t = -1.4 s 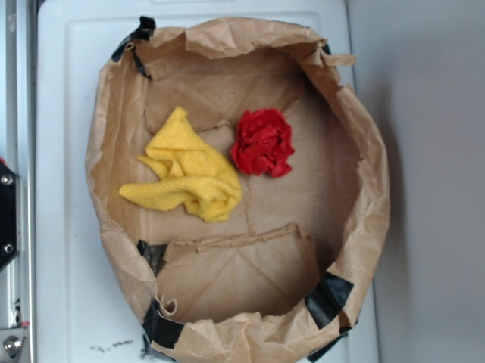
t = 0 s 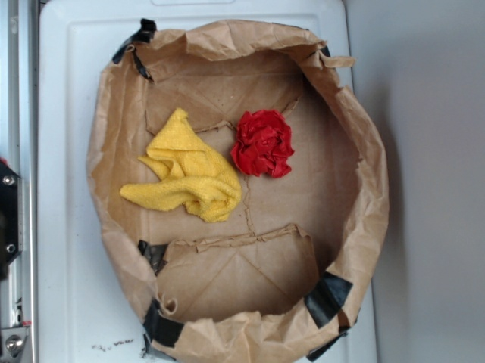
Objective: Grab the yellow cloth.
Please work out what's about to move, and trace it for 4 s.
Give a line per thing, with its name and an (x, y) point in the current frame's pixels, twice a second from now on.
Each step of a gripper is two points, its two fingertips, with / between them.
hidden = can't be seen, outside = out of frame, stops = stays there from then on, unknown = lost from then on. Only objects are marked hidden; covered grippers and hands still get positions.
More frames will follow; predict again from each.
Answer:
yellow cloth: (186, 172) (186, 172) (186, 172) (186, 172) (185, 171) (184, 171) (187, 170) (189, 171) (177, 207)
red crumpled paper ball: (262, 143) hidden hidden hidden hidden (262, 143) (262, 143) hidden (302, 138)
black robot gripper: outside outside outside (196, 132)/(275, 140) (181, 144)/(253, 154) (166, 155)/(232, 168) (199, 154)/(227, 161) (217, 145)/(235, 150) (193, 178)/(210, 183)

